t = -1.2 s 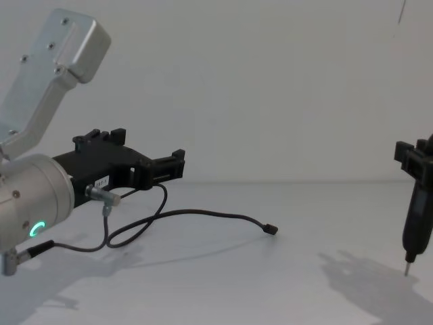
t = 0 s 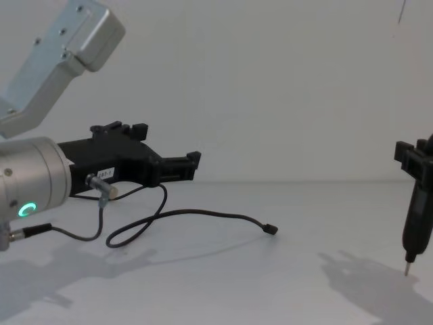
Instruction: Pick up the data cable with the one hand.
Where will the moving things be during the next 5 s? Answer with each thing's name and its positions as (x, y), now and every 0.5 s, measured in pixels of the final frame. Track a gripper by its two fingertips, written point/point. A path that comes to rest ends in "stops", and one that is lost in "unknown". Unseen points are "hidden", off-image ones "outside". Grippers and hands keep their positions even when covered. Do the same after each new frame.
black data cable: (164, 214) (164, 214) (164, 214) (164, 213) (164, 211) (161, 203) (158, 195) (155, 189) (151, 187) (147, 185) (144, 184)
black voltage tester pen: (421, 211) (421, 211) (421, 211) (421, 211) (421, 211) (421, 211) (421, 211) (417, 204) (406, 187) (395, 171) (380, 163)
robot's left gripper: (147, 124)/(197, 154) (173, 133)/(213, 170) (174, 167)/(204, 207) (163, 192)/(189, 224) (168, 206)/(180, 220) (169, 214)/(170, 215) (171, 193)/(172, 194) (148, 166)/(149, 167) (130, 157)/(131, 158) (124, 154)/(125, 155) (123, 153)/(123, 154)
robot's right gripper: (394, 148)/(410, 146) (394, 148)/(410, 146) (394, 148)/(410, 146) (394, 148)/(410, 146) (394, 148)/(410, 146) (394, 148)/(410, 146) (394, 148)/(410, 146) (394, 148)/(410, 146) (392, 124)/(408, 123) (384, 96)/(399, 99) (365, 103)/(378, 110)

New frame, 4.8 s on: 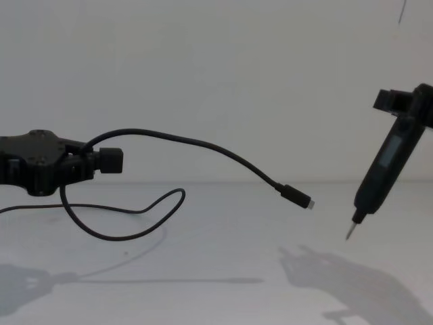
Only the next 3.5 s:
black voltage tester pen: (388, 161) (375, 155) (376, 138) (377, 131) (375, 127) (373, 124) (369, 121) (367, 122)
robot's right gripper: (373, 99)/(387, 105) (361, 95)/(373, 104) (368, 69)/(380, 79) (368, 70)/(380, 80) (367, 66)/(378, 76) (365, 63)/(376, 74) (363, 62)/(373, 74) (362, 62)/(371, 75)

